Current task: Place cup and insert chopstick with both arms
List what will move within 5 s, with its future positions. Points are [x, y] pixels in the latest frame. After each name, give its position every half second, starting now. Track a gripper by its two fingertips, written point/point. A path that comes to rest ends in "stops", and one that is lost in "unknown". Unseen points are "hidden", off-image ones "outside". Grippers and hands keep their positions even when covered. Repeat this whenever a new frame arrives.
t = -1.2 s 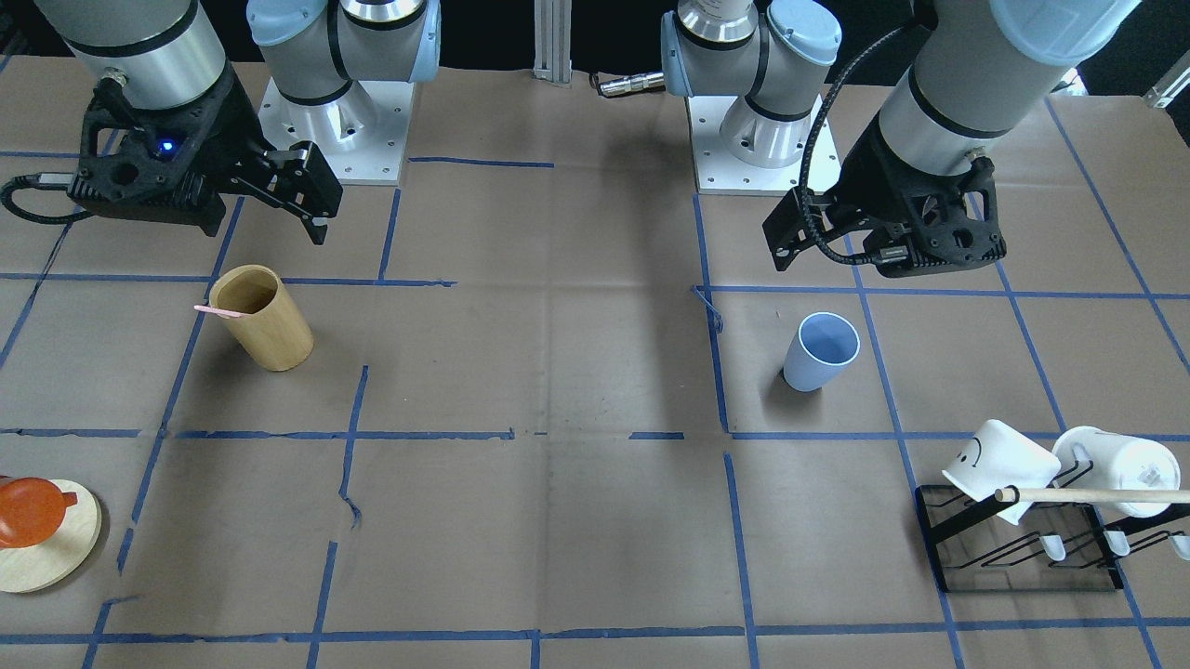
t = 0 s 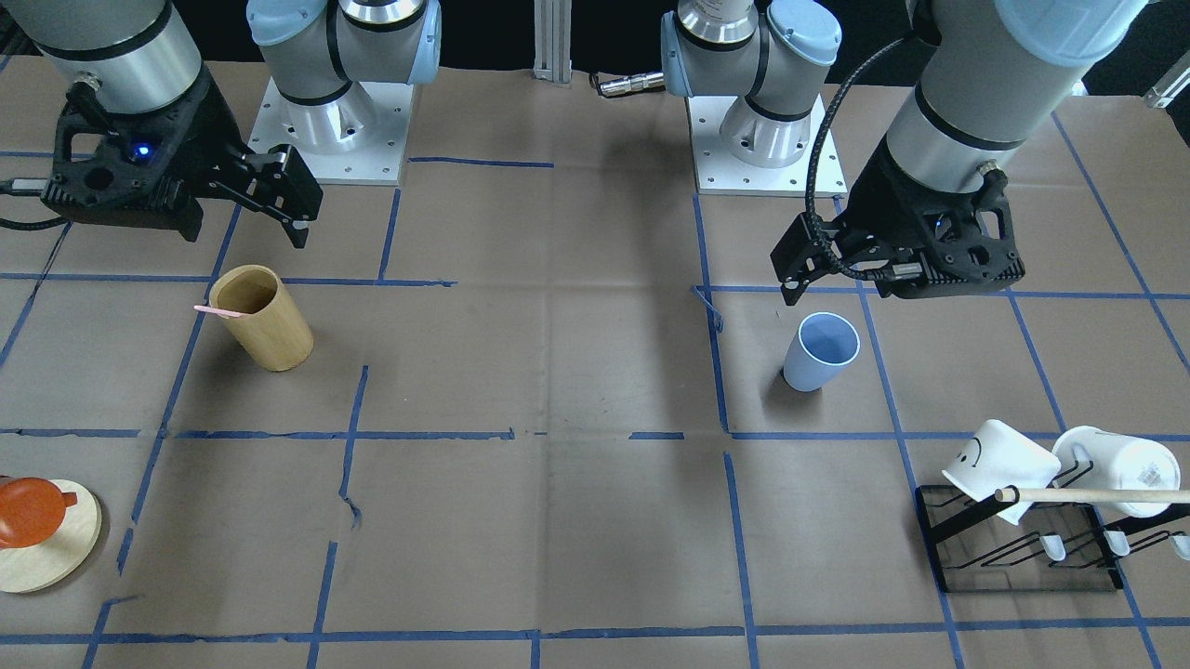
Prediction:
light blue cup: [820, 351] [820, 351] [820, 351] [788, 367] [755, 384] [683, 399] [576, 413] [550, 415] stops
pink chopstick: [236, 314] [236, 314] [236, 314] [236, 314] [236, 314] [236, 314] [236, 314] [222, 269] [212, 219] [312, 272] [413, 325]
robot's left gripper: [883, 301]/[798, 308] [878, 330]/[810, 343] [831, 351]/[773, 362] [800, 362]/[785, 365] [767, 377]/[763, 378] [626, 408]/[622, 408] [534, 412]/[529, 412] [543, 404]/[511, 405] [658, 356]/[576, 355] [796, 296]/[710, 300] [842, 259]/[756, 265]
robot's right gripper: [259, 246]/[159, 240] [198, 264]/[102, 259] [220, 313]/[132, 309] [244, 323]/[161, 318] [244, 323]/[169, 318] [225, 326]/[191, 324] [202, 324]/[196, 323] [158, 296]/[151, 296] [140, 229]/[133, 228] [182, 267]/[173, 266] [362, 347]/[353, 345]

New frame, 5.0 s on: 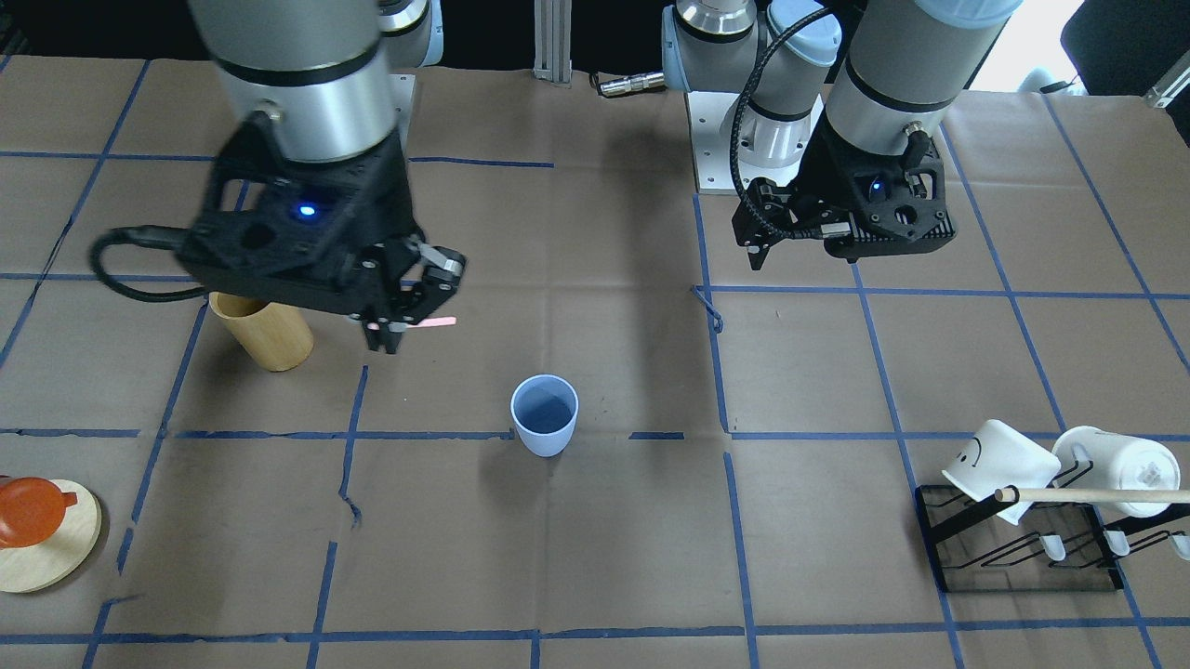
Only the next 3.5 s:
pink chopstick: [413, 325] hidden hidden hidden hidden hidden [535, 429] [535, 429]
robot's right gripper: [362, 347]/[353, 345] [507, 383]/[499, 381] [517, 433]/[510, 431] [520, 449]/[513, 447] [525, 451]/[506, 445] [502, 411]/[411, 394] [326, 304]/[220, 291] [317, 266]/[219, 254]

